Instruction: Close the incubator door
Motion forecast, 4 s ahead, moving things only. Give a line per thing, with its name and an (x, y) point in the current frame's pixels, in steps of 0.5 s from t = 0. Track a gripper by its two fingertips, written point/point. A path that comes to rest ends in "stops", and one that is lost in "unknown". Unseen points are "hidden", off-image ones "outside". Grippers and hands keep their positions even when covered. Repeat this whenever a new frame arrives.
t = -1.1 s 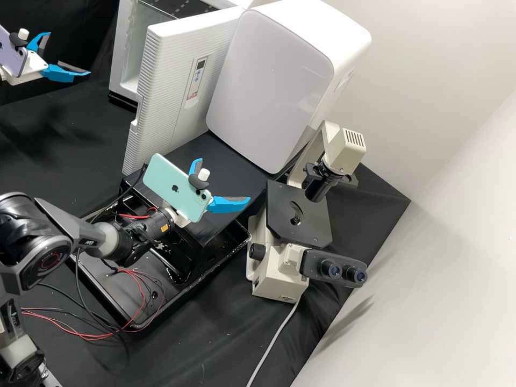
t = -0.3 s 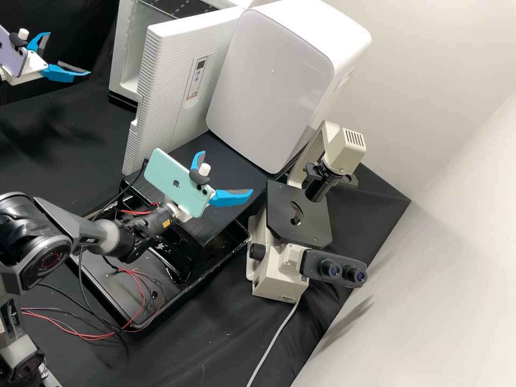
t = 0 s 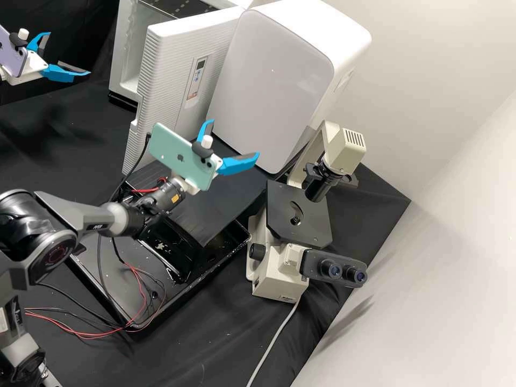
white ribbed incubator door: (180, 85) (180, 85) (180, 85) (178, 84) (173, 79) (168, 74) (165, 68) (168, 60) (169, 58)
right gripper: (214, 120)/(260, 153) (218, 80)/(256, 100) (219, 51)/(247, 61) (219, 36)/(238, 42) (209, 23)/(223, 27) (198, 10)/(208, 13) (190, 2)/(197, 4) (187, 1)/(193, 3) (186, 12)/(192, 15)

